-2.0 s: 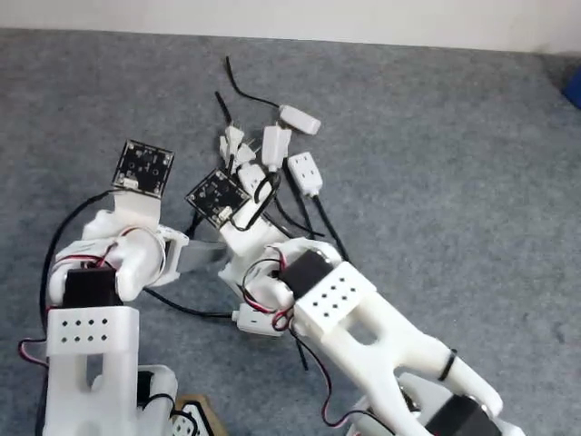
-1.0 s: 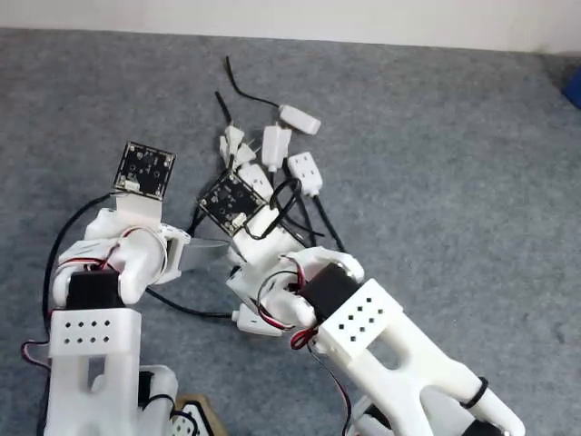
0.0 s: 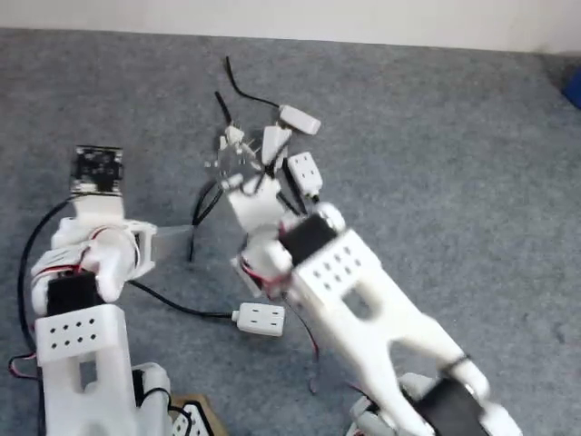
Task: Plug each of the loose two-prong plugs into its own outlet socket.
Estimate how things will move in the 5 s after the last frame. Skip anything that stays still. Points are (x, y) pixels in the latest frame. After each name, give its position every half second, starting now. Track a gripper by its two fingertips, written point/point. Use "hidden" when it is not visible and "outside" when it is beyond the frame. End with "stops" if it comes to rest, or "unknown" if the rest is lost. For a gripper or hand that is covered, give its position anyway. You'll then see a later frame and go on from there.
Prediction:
white outlet socket with black cord: (260, 319) (260, 319) (260, 319) (259, 321) (259, 322) (259, 322) (259, 322) (259, 322) (259, 322) (260, 315) (273, 293)
left gripper: (192, 229)/(118, 250) (147, 209)/(80, 250) (148, 207)/(80, 250) (186, 237)/(116, 245) (220, 278)/(160, 247) (234, 347)/(220, 276) (239, 356)/(231, 293) (238, 357)/(236, 297) (246, 357)/(248, 300) (249, 339)/(252, 299) (262, 308)/(264, 280)
right gripper: (261, 264)/(270, 257) (258, 257)/(268, 252) (254, 275)/(264, 270) (290, 262)/(300, 257) (322, 248)/(333, 244) (340, 235)/(351, 233) (346, 235)/(356, 233) (350, 235)/(361, 233) (344, 235)/(355, 233) (373, 225)/(383, 224) (392, 221)/(403, 221)

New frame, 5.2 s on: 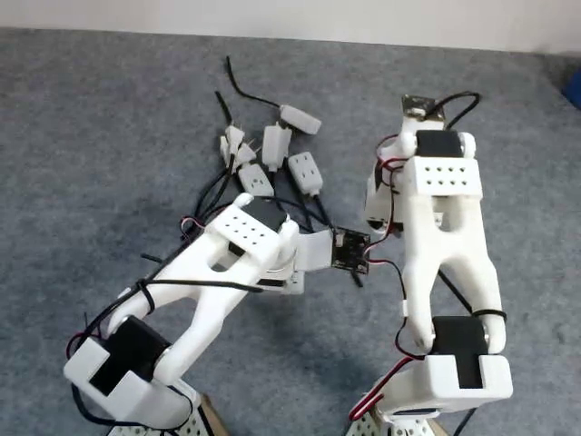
left gripper: (270, 292)/(271, 267) (261, 298)/(261, 269) (251, 289)/(248, 256) (209, 231)/(188, 210) (147, 190)/(106, 191) (155, 215)/(118, 216) (159, 217)/(124, 218) (162, 218)/(127, 219) (166, 218)/(130, 219) stops
right gripper: (398, 221)/(409, 221) (404, 220)/(415, 221) (406, 220)/(417, 221) (373, 226)/(384, 225) (311, 234)/(322, 229) (285, 240)/(295, 235) (276, 254)/(286, 249) (277, 256)/(287, 250) (282, 260)/(292, 255) (284, 264)/(294, 258) (283, 265)/(293, 259)

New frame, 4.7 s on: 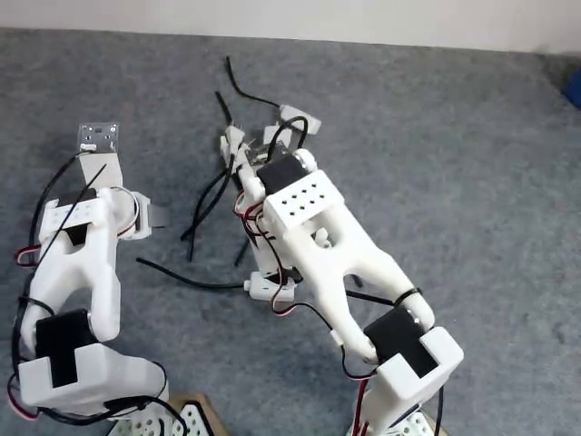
right gripper: (283, 264)/(293, 259) (282, 265)/(292, 260) (284, 267)/(294, 262) (285, 269)/(295, 263) (286, 271)/(296, 265) (281, 273)/(291, 267) (279, 276)/(289, 270) (279, 279)/(289, 274) (281, 281)/(291, 275) (284, 280)/(295, 274) (287, 280)/(299, 274)

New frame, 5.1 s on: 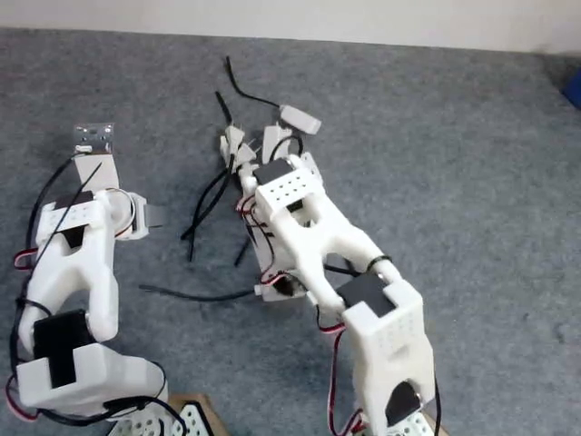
white outlet socket with black cord: (281, 285) (283, 285) (284, 284) (284, 284) (284, 284) (285, 278) (275, 245) (266, 225) (268, 228) (271, 228) (257, 210)
white two-prong plug with black cord: hidden (296, 276) (296, 276) (296, 276) (296, 276) (297, 276) (288, 238) (283, 215) (290, 220) (299, 223) (287, 208)
left gripper: (166, 216)/(128, 219) (166, 216)/(128, 217) (182, 202)/(142, 199) (223, 234)/(191, 215) (272, 302)/(257, 261) (287, 300)/(275, 266) (270, 253)/(254, 226) (226, 219)/(204, 190) (234, 231)/(212, 196) (274, 249)/(255, 214) (272, 221)/(249, 200)
right gripper: (288, 280)/(300, 273) (282, 246)/(302, 235) (311, 245)/(338, 231) (341, 265)/(371, 253) (357, 286)/(387, 278) (360, 291)/(390, 283) (360, 292)/(390, 284) (360, 292)/(390, 285) (378, 286)/(408, 283) (400, 277)/(432, 279) (400, 279)/(432, 281)

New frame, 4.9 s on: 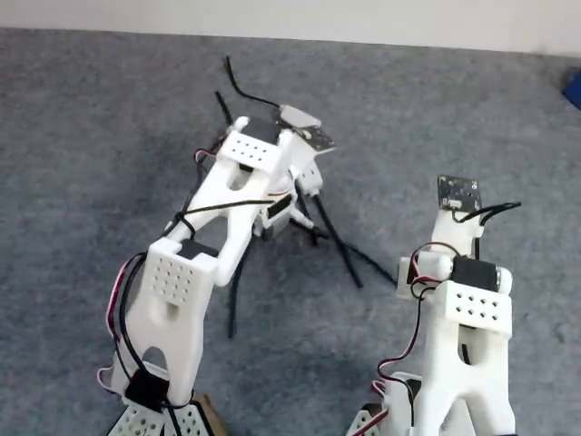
white outlet socket with black cord: (269, 218) (212, 177) hidden hidden hidden hidden hidden hidden hidden hidden hidden
white two-prong plug with black cord: (298, 216) (243, 176) (164, 175) (85, 173) (6, 172) stops
white outlet socket with black cord: hidden (273, 147) (273, 147) (273, 147) (273, 147) (273, 147) (273, 147) (275, 147) (284, 146) (289, 145) (289, 145)
left gripper: (283, 230)/(261, 207) (227, 188)/(203, 170) (156, 182)/(136, 177) (84, 177)/(68, 184) (13, 171)/(0, 191) (113, 185)/(94, 186) (214, 199)/(189, 182) (272, 204)/(244, 176) (264, 186)/(240, 163) (267, 158)/(241, 148) (284, 150)/(251, 153)
right gripper: (400, 279)/(432, 281) (400, 279)/(432, 281) (398, 279)/(430, 280) (396, 279)/(428, 279) (394, 279)/(426, 279) (390, 281)/(422, 280) (387, 283)/(419, 282) stops

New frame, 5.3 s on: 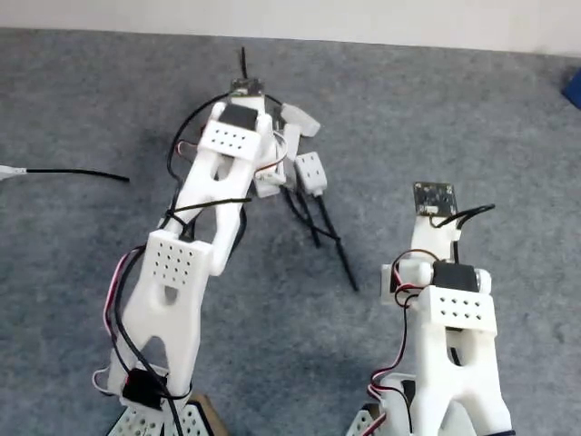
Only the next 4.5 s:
white outlet socket with black cord: (310, 173) (310, 173) hidden hidden hidden hidden (272, 269) (281, 288) (288, 297) (290, 294)
left gripper: (292, 177)/(260, 174) (327, 163)/(295, 163) (333, 171)/(304, 166) (340, 179)/(313, 168) (347, 186)/(322, 170) (300, 239)/(287, 215) (264, 284)/(261, 255) (266, 302)/(268, 272) (265, 310)/(267, 280) (224, 258)/(213, 234)
right gripper: (384, 285)/(417, 284) (384, 285)/(417, 284) (384, 285)/(417, 284) (384, 285)/(417, 284) (384, 285)/(417, 284) (378, 289)/(411, 286) (374, 292)/(406, 288) (374, 292)/(406, 288) (373, 292)/(405, 288) (363, 283)/(394, 277)

